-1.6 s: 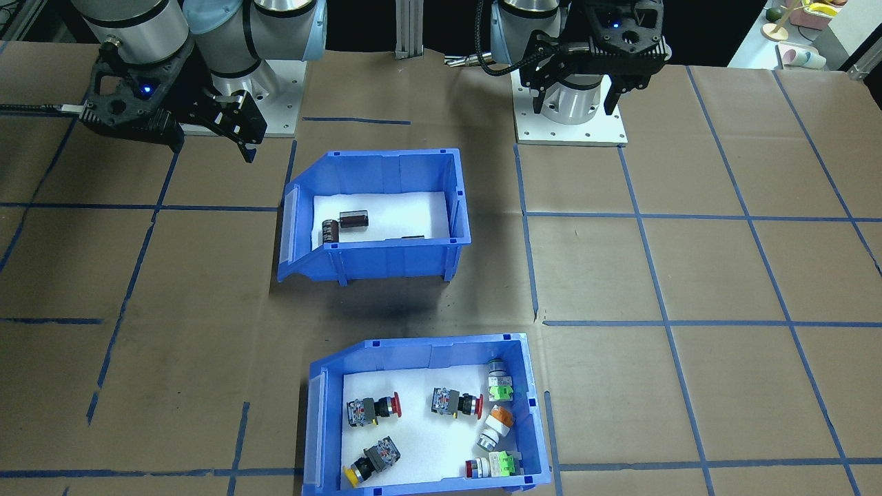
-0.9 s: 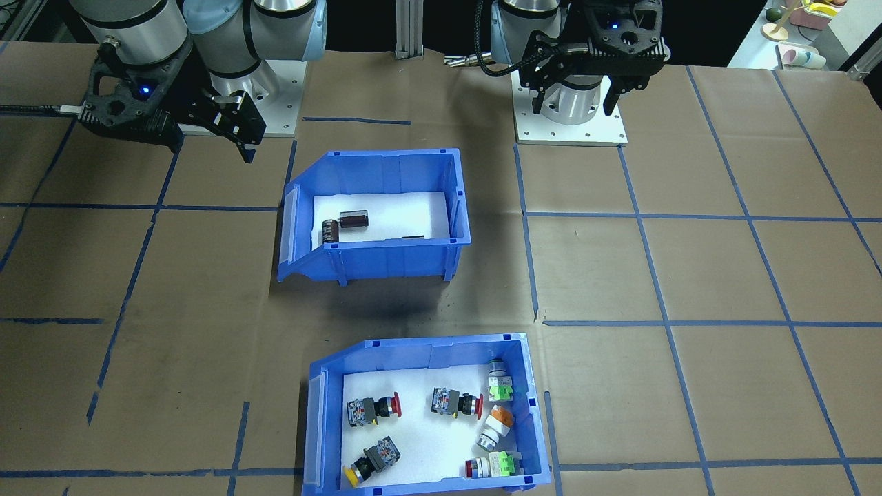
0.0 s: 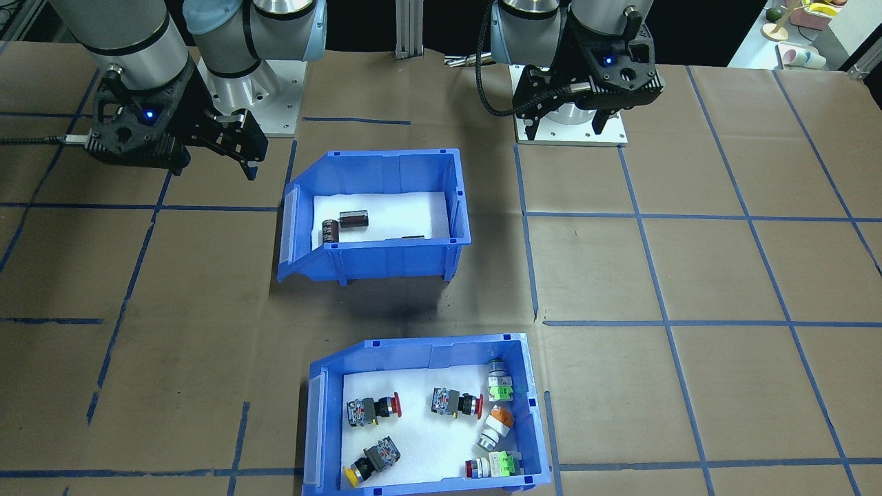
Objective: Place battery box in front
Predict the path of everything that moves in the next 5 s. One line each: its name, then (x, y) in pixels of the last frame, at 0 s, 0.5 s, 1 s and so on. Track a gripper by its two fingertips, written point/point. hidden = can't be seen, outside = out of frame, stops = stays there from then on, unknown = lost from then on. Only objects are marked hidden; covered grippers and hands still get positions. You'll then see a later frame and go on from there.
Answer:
blue bin with black batteries: (375, 216) (375, 216) (375, 216) (375, 216) (375, 216) (375, 216) (375, 216) (376, 216) (392, 208) (408, 201) (434, 202)
blue bin with coloured push buttons: (426, 416) (426, 416) (426, 416) (426, 416) (426, 416) (426, 416) (426, 416) (426, 416) (425, 416) (424, 415) (366, 416)
left gripper: (178, 174)/(252, 179) (198, 215)/(267, 198) (218, 256)/(281, 216) (275, 287)/(321, 245) (347, 313)/(373, 279) (419, 340)/(425, 312) (438, 359)/(439, 333) (444, 376)/(445, 349) (448, 374)/(448, 354) (452, 373)/(451, 359) (391, 373)/(391, 362)
right gripper: (531, 139)/(598, 134) (486, 148)/(529, 135) (441, 156)/(459, 137) (417, 166)/(426, 145) (402, 178)/(408, 155) (387, 189)/(391, 165) (388, 182)/(390, 163) (393, 170)/(394, 159) (409, 163)/(411, 153) (426, 156)/(427, 147) (448, 159)/(449, 150)

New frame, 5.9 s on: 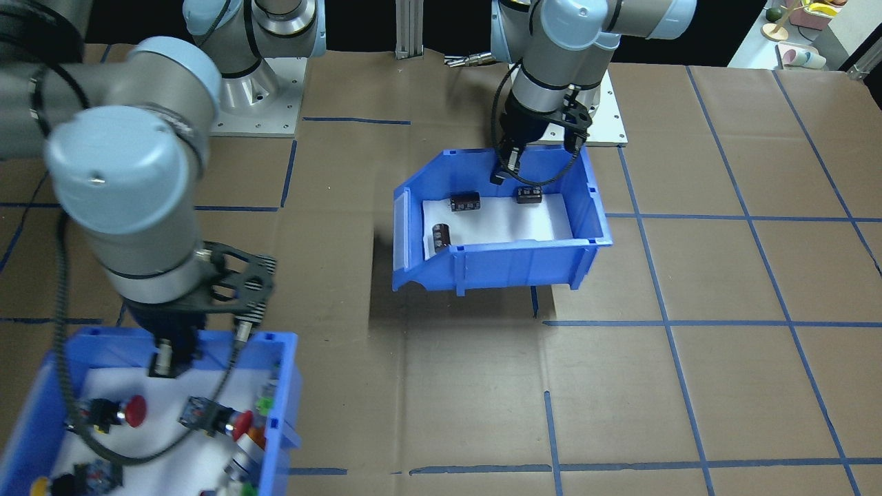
blue bin with black batteries: (500, 222) (483, 260) (465, 297) (447, 333) (423, 351) (403, 367) stops
blue bin with coloured push buttons: (154, 422) (140, 370) (126, 319) (112, 274) (104, 272) (98, 266) (118, 229) (186, 210) (254, 197) (312, 202) (346, 208)
left gripper: (163, 376)/(168, 364) (144, 320)/(148, 309) (124, 263)/(128, 254) (106, 214)/(108, 205) (90, 214)/(93, 205) (80, 210)/(85, 202) (122, 175)/(134, 170) (195, 158)/(202, 152) (267, 148)/(268, 141) (328, 155)/(328, 147) (363, 162)/(363, 153)
right gripper: (498, 183)/(500, 174) (483, 217)/(485, 208) (468, 251)/(470, 242) (453, 284)/(454, 274) (434, 307)/(436, 297) (419, 329)/(422, 317) (433, 337)/(440, 313) (480, 276)/(520, 249) (526, 221)/(593, 198) (559, 200)/(632, 201) (579, 189)/(653, 202)

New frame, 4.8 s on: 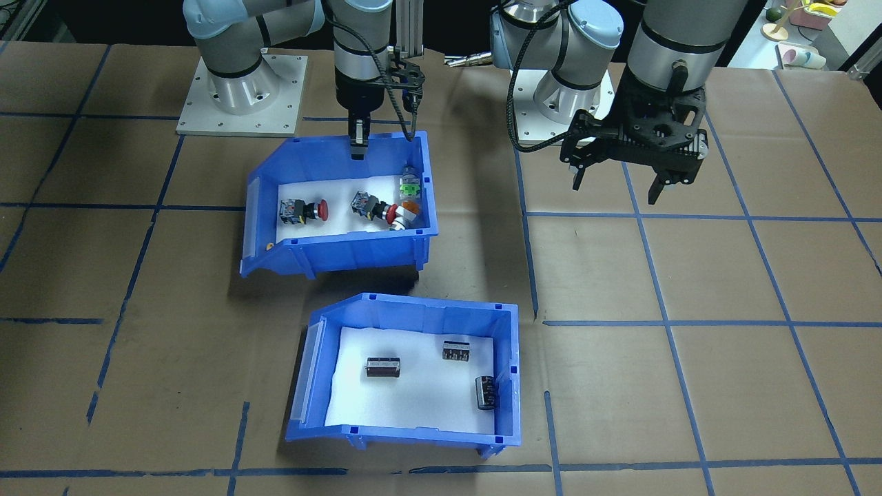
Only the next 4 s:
blue bin with coloured push buttons: (342, 205) (350, 210) (357, 214) stops
left gripper: (358, 158)/(358, 150) (368, 165)/(369, 157) (376, 171)/(377, 161) (381, 176)/(381, 160) (327, 168)/(345, 149) (224, 149)/(274, 130) (143, 134)/(219, 121) (142, 139)/(215, 143) (147, 156)/(218, 164)
right gripper: (576, 189)/(652, 203) (582, 189)/(655, 201) (586, 187)/(657, 198) (586, 182)/(656, 192) (584, 174)/(654, 184) (581, 165)/(651, 176) stops

